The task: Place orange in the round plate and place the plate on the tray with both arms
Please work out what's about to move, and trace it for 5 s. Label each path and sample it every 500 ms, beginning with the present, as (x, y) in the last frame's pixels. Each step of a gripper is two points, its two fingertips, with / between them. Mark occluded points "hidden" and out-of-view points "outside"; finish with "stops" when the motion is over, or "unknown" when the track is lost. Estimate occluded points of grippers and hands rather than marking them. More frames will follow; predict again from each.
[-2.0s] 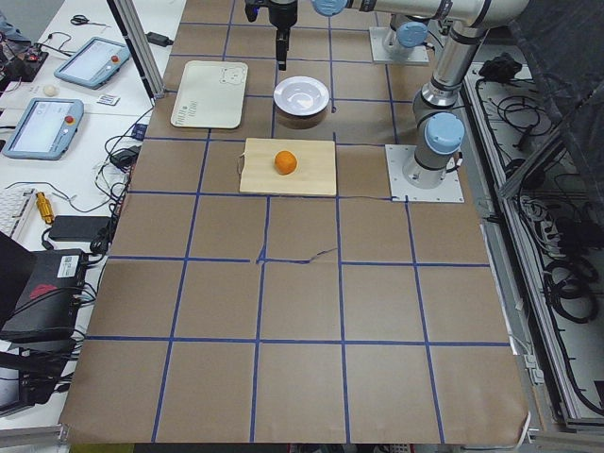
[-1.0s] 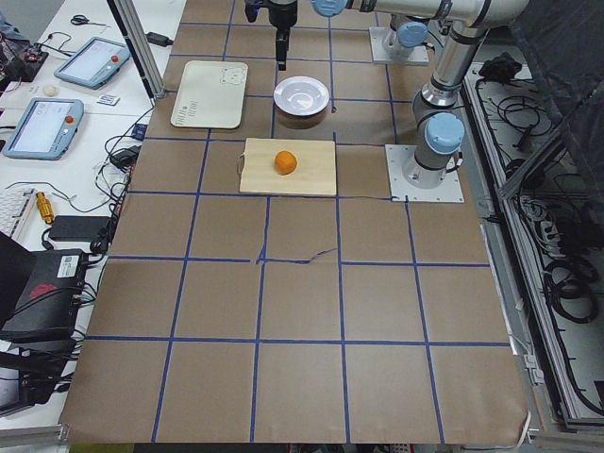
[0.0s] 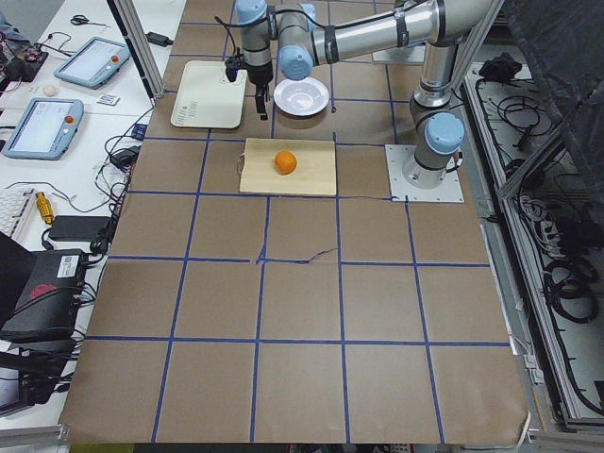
orange: (285, 162) (285, 162) (285, 160) (285, 159) (293, 130) (301, 100) (307, 91) stops
robot's left gripper: (266, 120)/(268, 103) (271, 158)/(276, 140) (285, 169)/(292, 152) (285, 168)/(292, 153) (282, 147)/(288, 131) (300, 110)/(302, 95) (313, 98)/(315, 84) (312, 100)/(314, 86) (304, 90)/(306, 74) (303, 66)/(303, 48) (294, 58)/(293, 40)
robot's right gripper: outside outside outside outside outside outside outside outside outside (285, 5)/outside (280, 29)/(283, 24)

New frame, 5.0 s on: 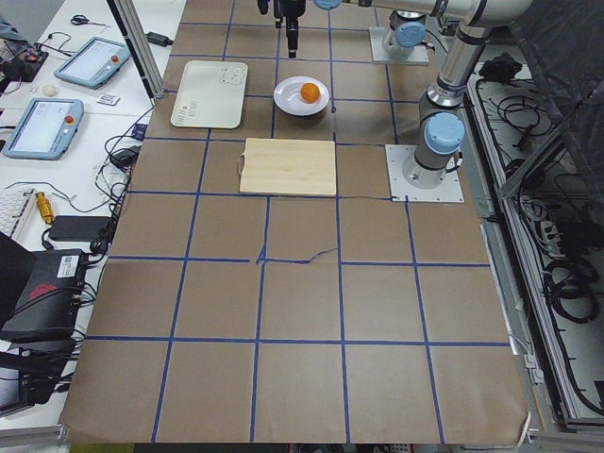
orange: (310, 93) (310, 93) (310, 93) (310, 93) (309, 93) (303, 93) (296, 93) (299, 97) (298, 99) (283, 90) (265, 78)
white round plate: (301, 95) (301, 95) (301, 95) (301, 95) (301, 95) (301, 96) (301, 96) (299, 95) (296, 92) (285, 83) (269, 72)
robot's right gripper: (280, 31)/(283, 25) (283, 54)/(283, 53) (285, 70)/(284, 71) (288, 78)/(287, 81) (290, 84)/(289, 87) (289, 87)/(288, 89) (289, 89)/(288, 89) (285, 86)/(284, 87) (282, 80)/(281, 81) (280, 75)/(279, 76) (258, 61)/(258, 62)

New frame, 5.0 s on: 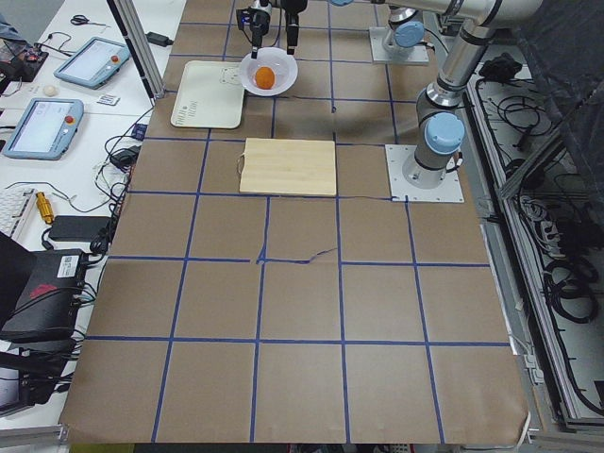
orange: (264, 77) (237, 77) (222, 82) (217, 88) stops
white round plate: (268, 72) (241, 71) (226, 76) (221, 82) (219, 85) stops
robot's right gripper: (257, 61)/(257, 62) (228, 58)/(228, 59) (214, 63)/(214, 64) (211, 70)/(211, 71) (209, 72)/(209, 73) (209, 74)/(209, 75) (206, 65)/(208, 72) (204, 49)/(208, 52) (225, 25)/(232, 23) outside outside

